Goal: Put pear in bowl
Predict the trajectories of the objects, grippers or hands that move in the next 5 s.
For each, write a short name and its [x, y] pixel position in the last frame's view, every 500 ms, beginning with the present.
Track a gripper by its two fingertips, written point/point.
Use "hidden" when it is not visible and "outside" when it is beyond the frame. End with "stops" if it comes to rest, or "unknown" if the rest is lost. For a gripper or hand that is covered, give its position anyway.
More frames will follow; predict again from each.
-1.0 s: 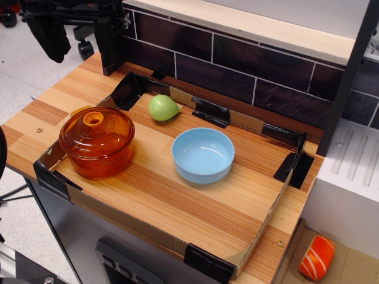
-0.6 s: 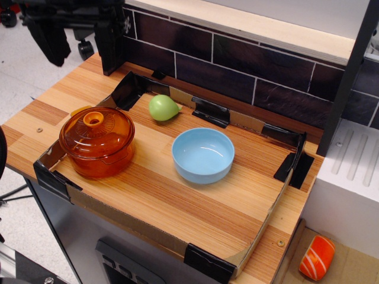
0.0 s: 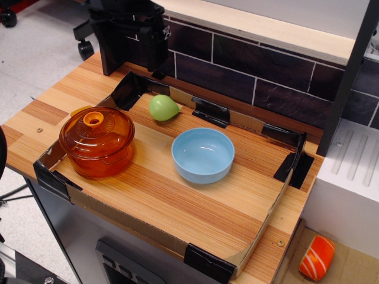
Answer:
green pear: [163, 108] [163, 108] [163, 108] [165, 109] [164, 85] [181, 75] [194, 108] [194, 118] [194, 150] [199, 150] [203, 157]
black robot gripper: [117, 62]/[152, 71] [136, 83]/[162, 96] [144, 98]/[166, 115] [151, 106]/[171, 121] [151, 83]/[174, 96] [166, 72]/[195, 85] [179, 109]/[209, 122] [179, 119]/[207, 133] [176, 120]/[208, 140] [171, 90]/[208, 107] [153, 60]/[188, 76]

